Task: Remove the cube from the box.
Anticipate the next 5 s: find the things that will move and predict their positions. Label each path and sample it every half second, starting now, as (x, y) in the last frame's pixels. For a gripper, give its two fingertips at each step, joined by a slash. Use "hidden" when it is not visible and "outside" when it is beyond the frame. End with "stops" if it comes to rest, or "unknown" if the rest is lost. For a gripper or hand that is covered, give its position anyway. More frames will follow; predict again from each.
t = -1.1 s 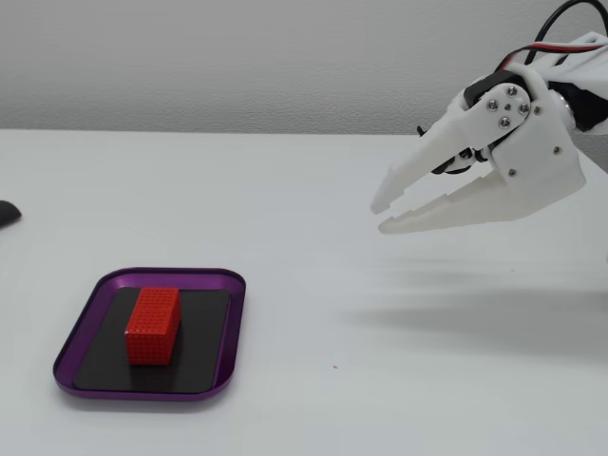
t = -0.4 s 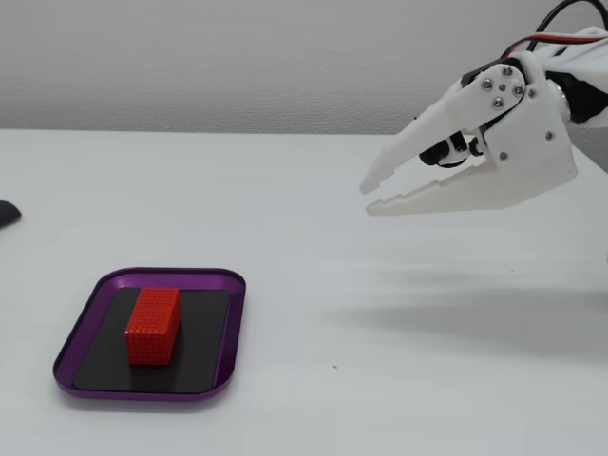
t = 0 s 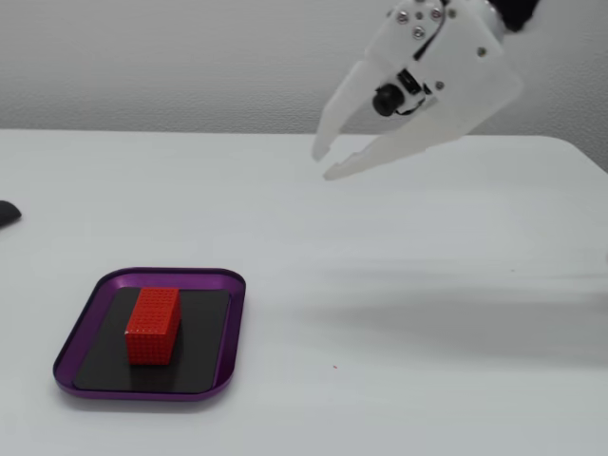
red block: (153, 326) (153, 326) (153, 326) (153, 326) (153, 326) (153, 326) (157, 301) (162, 270) (167, 238) (270, 272) (352, 299)
white robot gripper: (316, 158)/(326, 177) (134, 221)/(194, 244) (96, 274)/(199, 300) (98, 292)/(206, 318) (100, 301)/(207, 328) (102, 311)/(207, 337) (113, 292)/(202, 316) (126, 266)/(196, 287) (139, 240)/(190, 258) (245, 273)/(299, 285) (329, 298)/(385, 307)

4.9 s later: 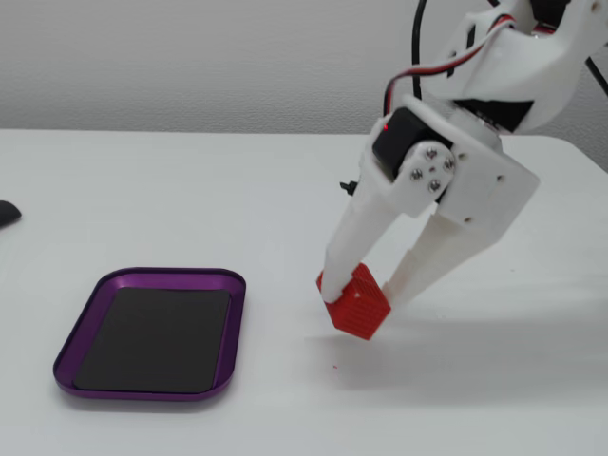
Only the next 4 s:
red block: (352, 299) (350, 299) (348, 299) (301, 323) (270, 338) stops
white robot gripper: (330, 298)/(386, 307) (328, 298)/(381, 307) (326, 298)/(376, 307) (308, 286)/(366, 309) (322, 159)/(358, 215) (358, 14)/(355, 98) (364, 85)/(364, 143) (370, 156)/(374, 189) (373, 199)/(379, 217)

